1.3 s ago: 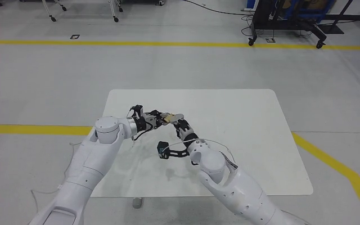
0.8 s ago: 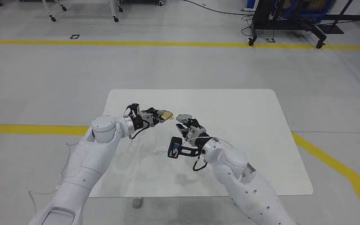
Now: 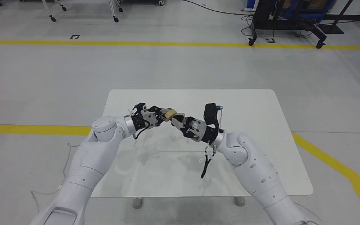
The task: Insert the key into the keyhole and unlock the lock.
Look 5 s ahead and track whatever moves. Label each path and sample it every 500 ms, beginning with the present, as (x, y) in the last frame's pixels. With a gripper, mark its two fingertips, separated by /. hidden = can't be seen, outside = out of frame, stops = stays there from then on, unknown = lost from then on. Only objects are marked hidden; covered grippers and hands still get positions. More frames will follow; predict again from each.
small silver key: (175, 116) (179, 109) (177, 106) (179, 114) (180, 115) (181, 112) (181, 112) (176, 115) (172, 117) (169, 117) (168, 115)
robot's left gripper: (172, 110)/(172, 110) (173, 110)/(173, 110) (168, 105)/(168, 105) (170, 111)/(170, 111) (171, 112)/(171, 112) (173, 109)/(173, 109) (173, 108)/(173, 108) (173, 108)/(173, 108) (174, 109)/(174, 109) (168, 104)/(168, 104) (167, 105)/(167, 105)
robot's right gripper: (171, 119)/(171, 119) (172, 114)/(172, 114) (169, 125)/(176, 109) (175, 145)/(185, 110) (181, 130)/(182, 124) (190, 111)/(189, 111) (183, 107)/(183, 107) (188, 102)/(188, 102) (184, 103)/(183, 103) (180, 112)/(180, 108) (167, 126)/(172, 116)

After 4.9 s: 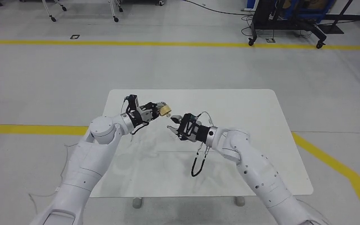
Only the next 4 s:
brass padlock: (164, 109) (164, 110) (164, 110) (166, 108) (167, 108) (176, 123) (179, 135) (175, 140) (172, 142)
small silver key: (168, 115) (169, 116) (169, 117) (173, 112) (175, 112) (181, 130) (183, 143) (178, 147) (175, 149)
robot's left gripper: (166, 104)/(166, 104) (167, 106)/(167, 106) (167, 106)/(167, 106) (167, 106)/(167, 105) (166, 105)/(166, 104) (177, 119)/(177, 119) (179, 134)/(182, 133) (167, 95)/(181, 77) (151, 75)/(158, 54)
robot's right gripper: (167, 128)/(172, 118) (167, 122)/(173, 111) (168, 118)/(168, 117) (173, 111)/(173, 111) (174, 111)/(176, 108) (224, 105)/(238, 88) stops

